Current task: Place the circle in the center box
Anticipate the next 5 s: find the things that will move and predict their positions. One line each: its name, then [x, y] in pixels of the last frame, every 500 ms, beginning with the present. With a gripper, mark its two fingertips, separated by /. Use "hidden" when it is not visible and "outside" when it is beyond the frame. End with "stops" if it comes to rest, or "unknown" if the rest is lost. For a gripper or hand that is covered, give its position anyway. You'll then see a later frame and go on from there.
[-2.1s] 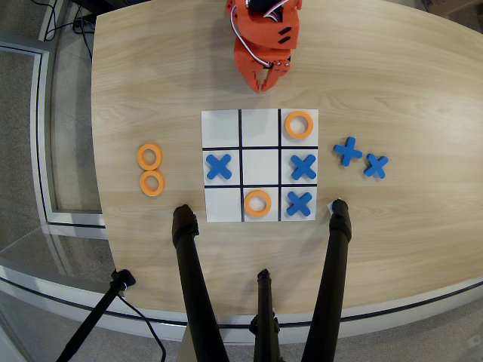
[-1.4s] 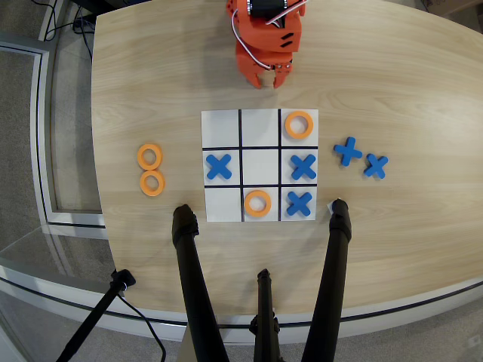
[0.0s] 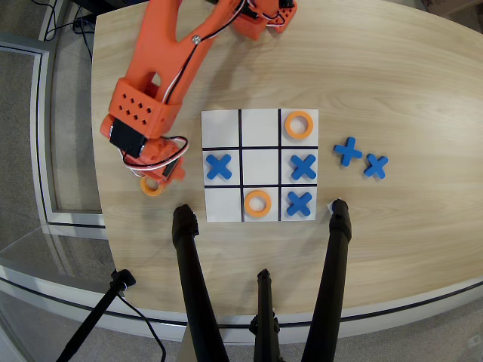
orange ring: hidden hidden hidden hidden hidden hidden hidden hidden [137, 197] [227, 182] [258, 165]
gripper: [162, 164]/[182, 176] [149, 166]/[168, 179] [150, 157]/[168, 169] [156, 154]/[174, 166] [165, 141]/[183, 153] [174, 125]/[193, 136] [176, 128]/[178, 130] [176, 133]/[179, 134] [146, 204]/[150, 206] [241, 184]/[245, 185] [271, 166]/[275, 166]

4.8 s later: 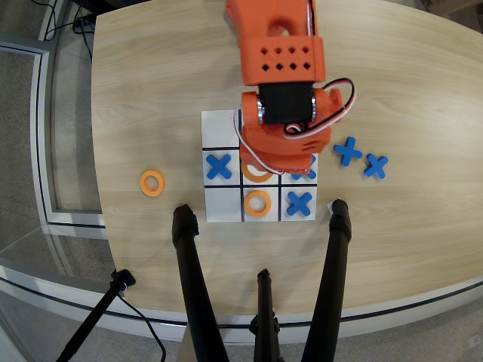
gripper: [270, 168]/[274, 169] [270, 162]/[273, 162] [268, 160]/[271, 161] [270, 168]/[273, 169] [271, 169]/[275, 169] [266, 181]/[273, 182] [257, 187]/[267, 189] [248, 137]/[270, 141] [244, 106]/[270, 111] [245, 100]/[260, 103] [216, 76]/[216, 76]

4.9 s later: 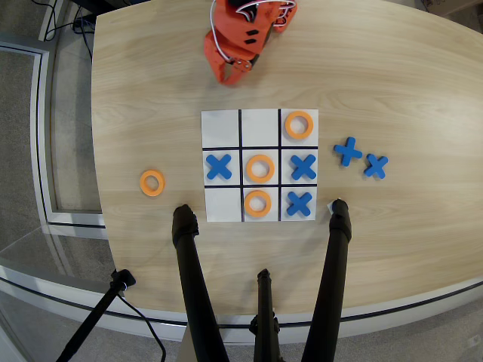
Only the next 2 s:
gripper: [225, 81]/[225, 81] [190, 42]/[190, 42] [188, 16]/[188, 16] stops

